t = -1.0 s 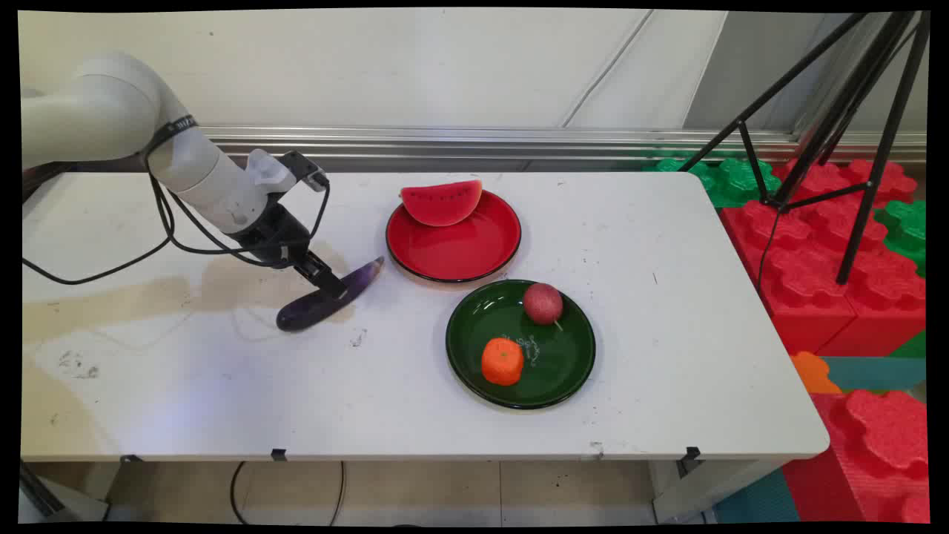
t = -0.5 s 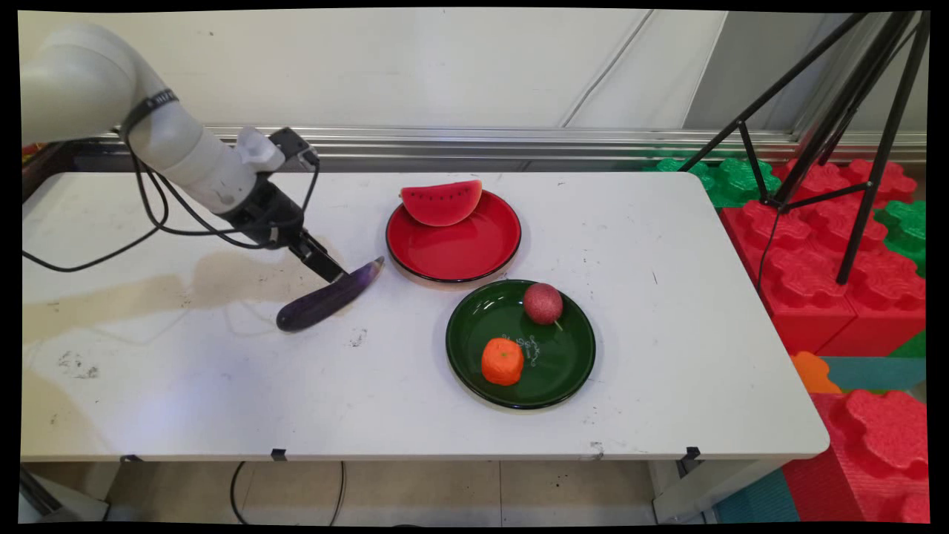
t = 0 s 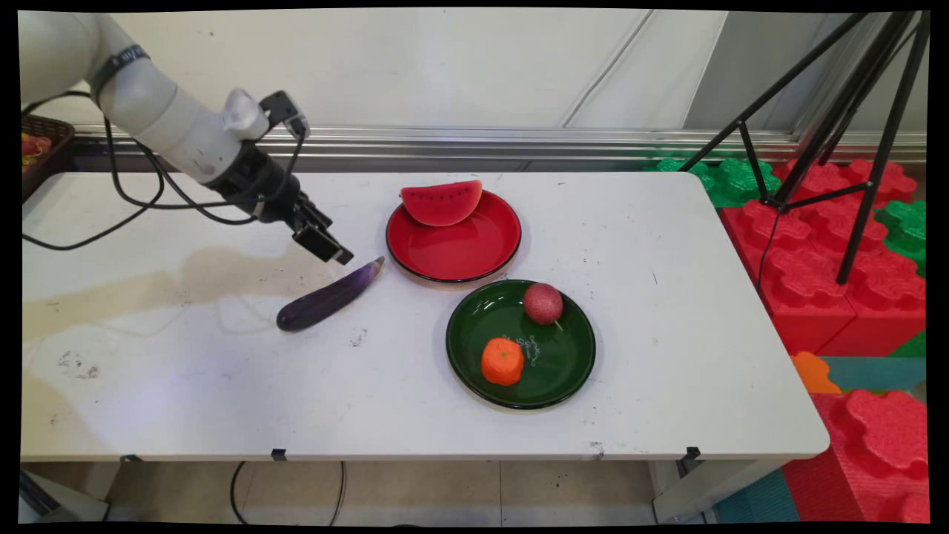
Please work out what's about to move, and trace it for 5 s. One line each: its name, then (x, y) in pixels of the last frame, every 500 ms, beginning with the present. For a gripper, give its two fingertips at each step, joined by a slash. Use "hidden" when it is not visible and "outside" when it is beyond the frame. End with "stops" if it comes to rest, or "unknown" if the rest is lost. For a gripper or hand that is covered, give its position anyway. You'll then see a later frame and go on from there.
black robot gripper: (350, 260)/(332, 225) (372, 251)/(362, 209) (406, 275)/(401, 227) (442, 308)/(442, 253) (464, 345)/(467, 290) (484, 365)/(485, 309) (490, 374)/(492, 318) (495, 381)/(498, 327) (498, 386)/(501, 332) (502, 380)/(504, 342) (504, 377)/(505, 341)

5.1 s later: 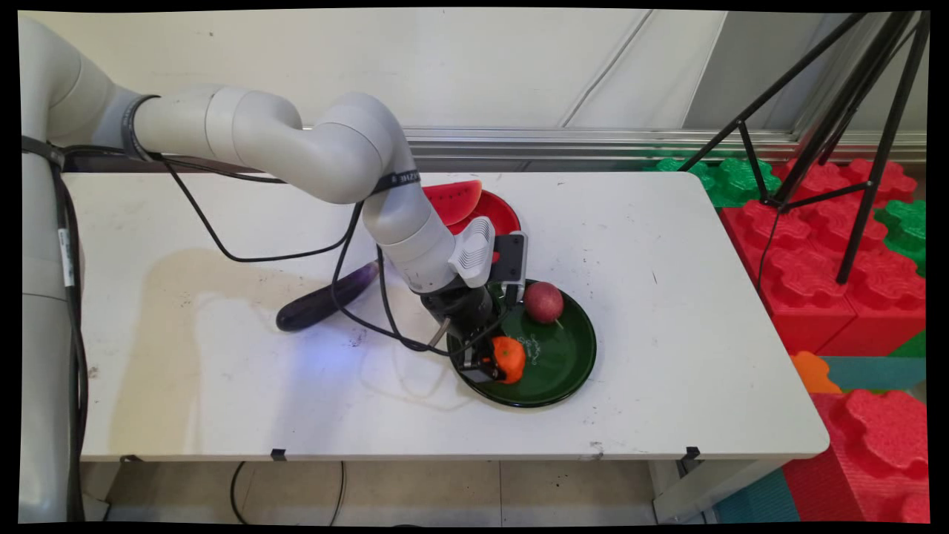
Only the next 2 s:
orange tangerine: (506, 359) (507, 346) (498, 327) (468, 309) (426, 300)
black robot gripper: (504, 377)/(506, 341) (506, 364)/(504, 326) (495, 346)/(495, 306) (464, 329)/(465, 288) (421, 319)/(423, 279)

